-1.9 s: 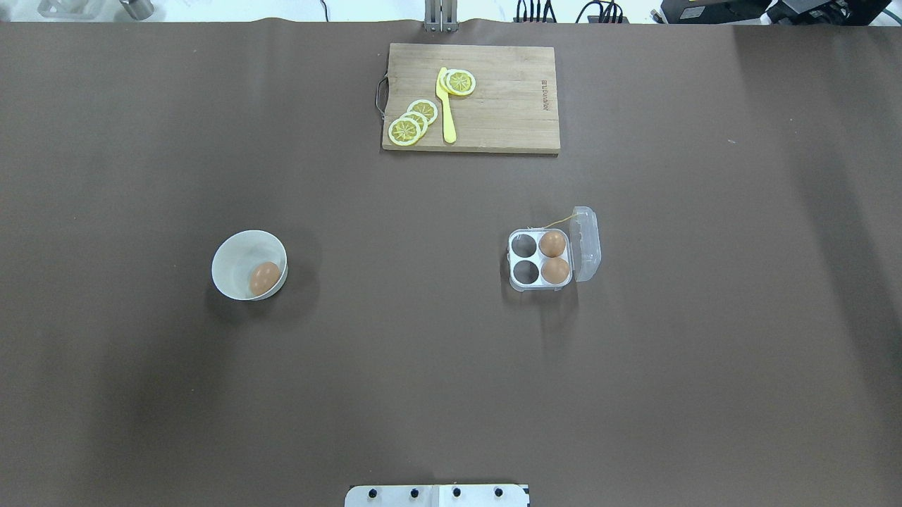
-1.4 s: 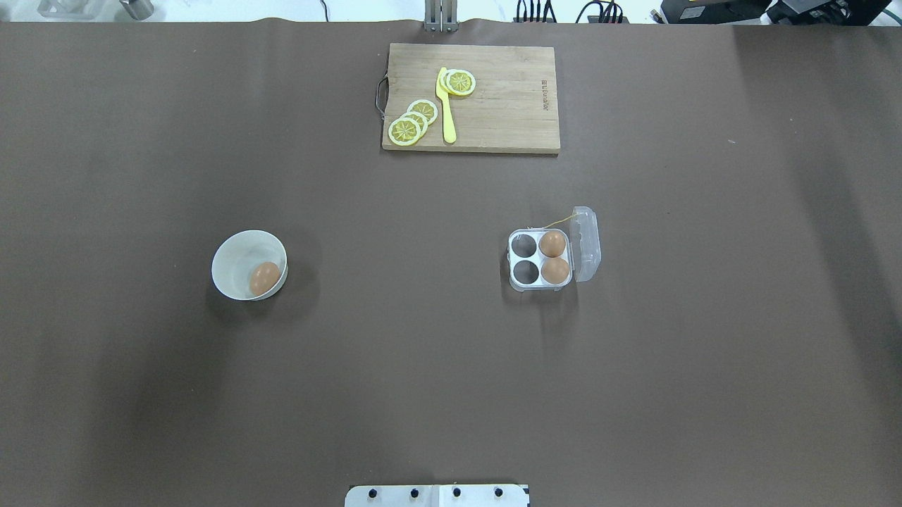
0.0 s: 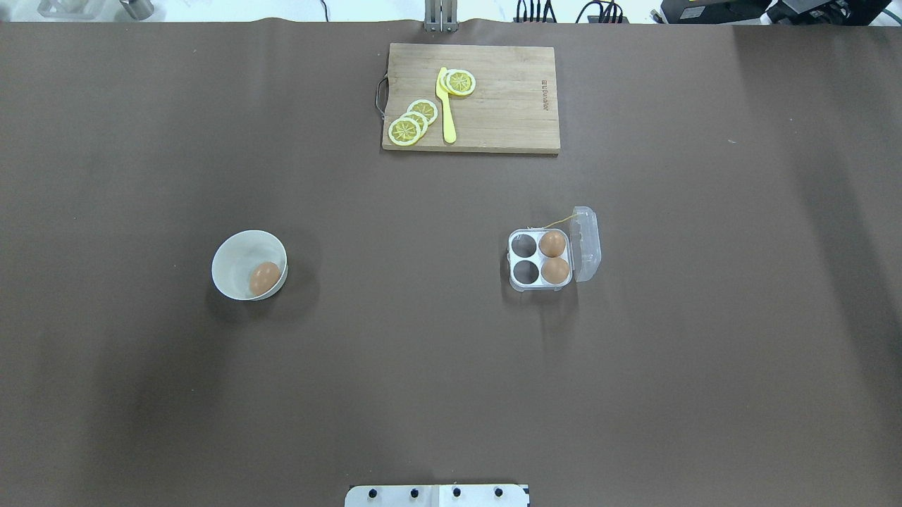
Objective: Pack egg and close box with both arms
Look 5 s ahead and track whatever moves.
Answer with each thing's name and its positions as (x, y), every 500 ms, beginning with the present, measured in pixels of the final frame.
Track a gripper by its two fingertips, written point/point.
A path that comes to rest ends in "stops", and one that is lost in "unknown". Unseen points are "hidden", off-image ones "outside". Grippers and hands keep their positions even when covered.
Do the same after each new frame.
robot's left gripper: outside outside outside outside outside outside/(22, 146) (117, 200)/(174, 191) (210, 247)/(263, 235) (227, 265)/(273, 255) (230, 270)/(271, 262) (235, 269)/(274, 261)

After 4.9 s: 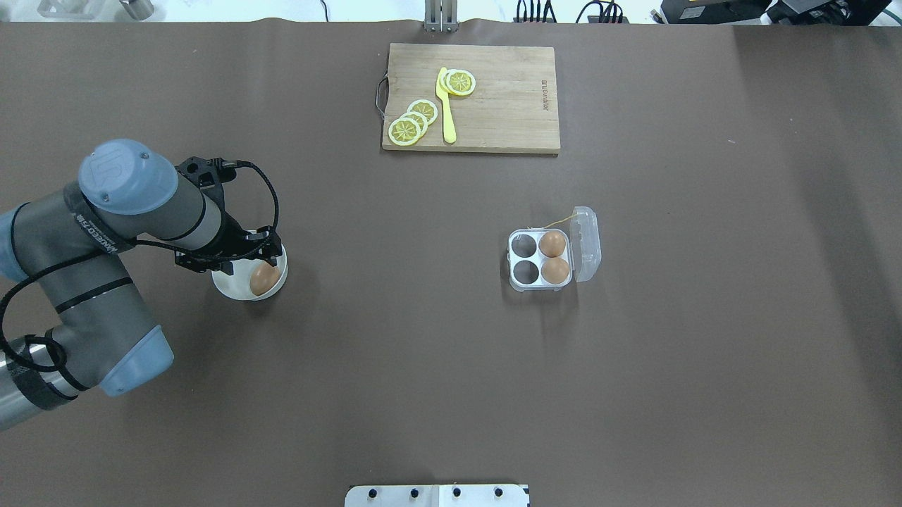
brown egg: (264, 277) (264, 277) (264, 277) (265, 279) (265, 279) (265, 280) (263, 282) (261, 281) (257, 277) (277, 265) (375, 249)
robot's left gripper: (234, 269)/(274, 261) (237, 269)/(277, 261) (243, 277)/(282, 270) (243, 280)/(282, 274) (243, 281)/(282, 274) (245, 283)/(283, 277) (248, 286)/(282, 281) (250, 286)/(279, 281) (246, 283)/(275, 279) (261, 260)/(291, 253) (375, 227)/(403, 214)

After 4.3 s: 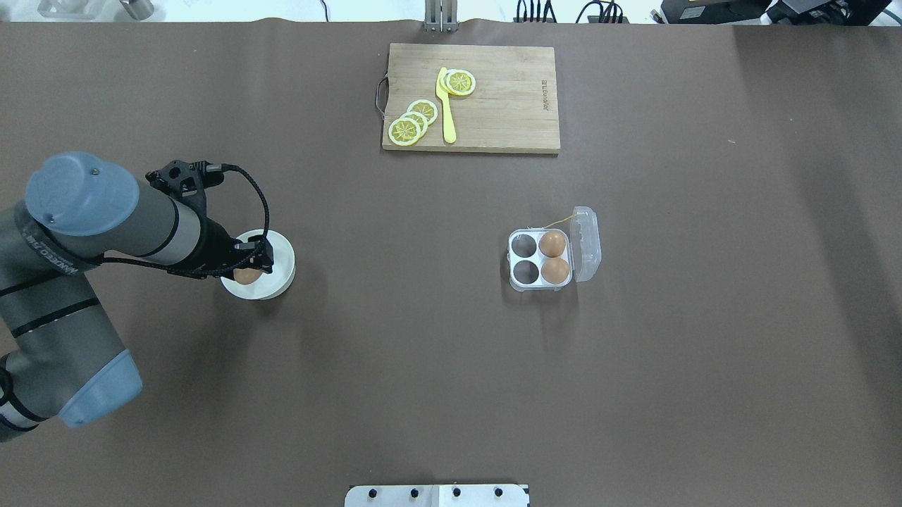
brown egg: (247, 270) (345, 254) (442, 238) (497, 241) (522, 250) (526, 250) stops
robot's left gripper: (242, 271)/(272, 266) (337, 228)/(365, 216) (444, 243)/(471, 231) (497, 257)/(523, 247) (516, 262)/(541, 253) (520, 263)/(546, 253) (519, 255)/(545, 245) (505, 258)/(551, 240) (504, 243)/(550, 224) (449, 215)/(499, 192) (379, 185)/(432, 155)
robot's right gripper: outside outside outside outside outside outside outside outside outside outside (823, 161)/(862, 172)

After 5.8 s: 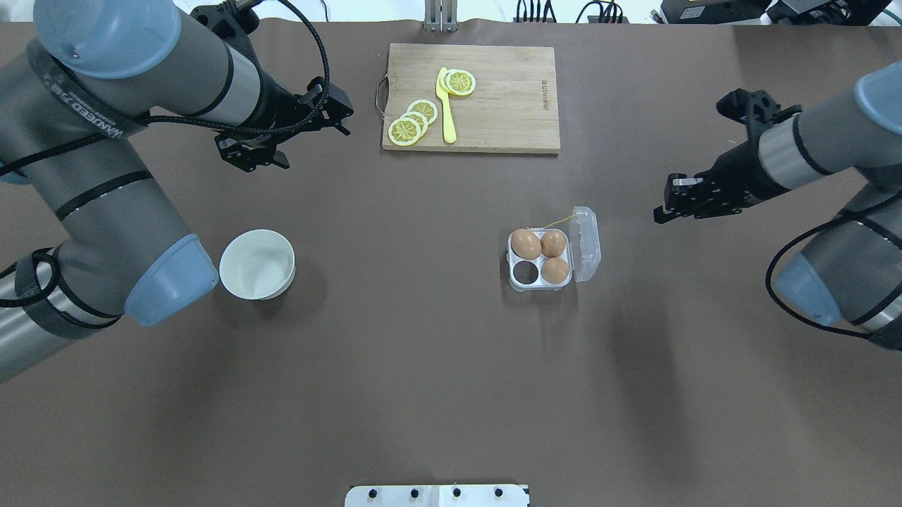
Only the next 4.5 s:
robot's left gripper: (289, 161)/(344, 131) (286, 160)/(342, 130) (284, 162)/(339, 132) (274, 159)/(329, 129) (228, 141)/(285, 117) (87, 108)/(151, 106) outside outside outside outside
robot's right gripper: (651, 218)/(651, 218) (605, 229)/(605, 229) (576, 241)/(576, 241) (518, 248)/(518, 248) (547, 187)/(571, 197) (680, 123)/(738, 127) (838, 116)/(900, 106) outside outside outside

